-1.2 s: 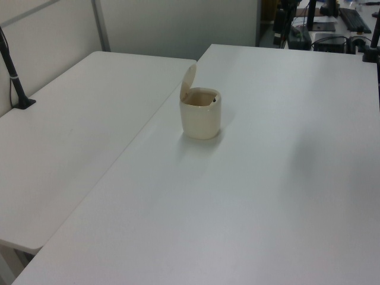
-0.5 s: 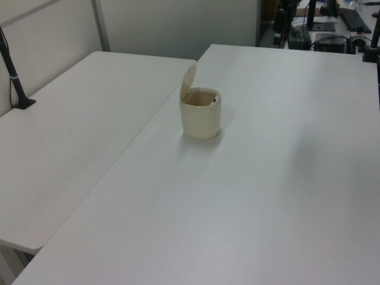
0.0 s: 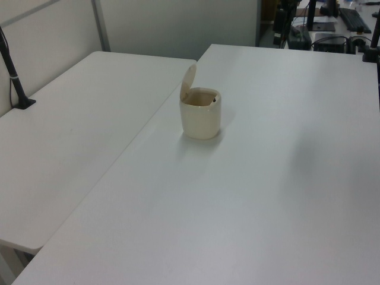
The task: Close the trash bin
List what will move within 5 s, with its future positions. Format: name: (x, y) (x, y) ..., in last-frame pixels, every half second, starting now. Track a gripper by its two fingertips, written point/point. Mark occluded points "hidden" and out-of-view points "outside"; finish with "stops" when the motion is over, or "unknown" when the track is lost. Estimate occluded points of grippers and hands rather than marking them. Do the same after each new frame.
cream trash bin lid: (188, 82) (188, 82) (188, 82) (188, 82) (188, 82) (188, 82) (189, 82) (188, 83) (193, 89) (199, 95) (201, 97)
gripper: (285, 35)/(277, 45) (282, 32)/(274, 42) (252, 39)/(232, 42) (218, 41)/(196, 34) (188, 49)/(186, 48) (181, 62)/(181, 62) (182, 68)/(182, 68) (185, 72)/(185, 72) (193, 78)/(193, 78) (204, 94)/(204, 94) (206, 99)/(206, 99)

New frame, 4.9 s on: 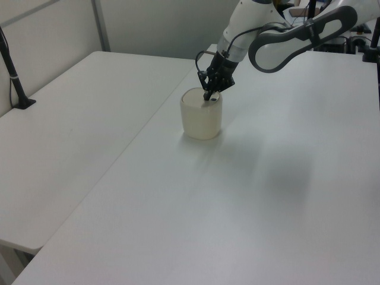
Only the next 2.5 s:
gripper: (206, 99)/(206, 99) (206, 97)/(206, 97) (232, 64)/(232, 64) (277, 39)/(261, 42) (297, 26)/(280, 33) (294, 23)/(283, 32)

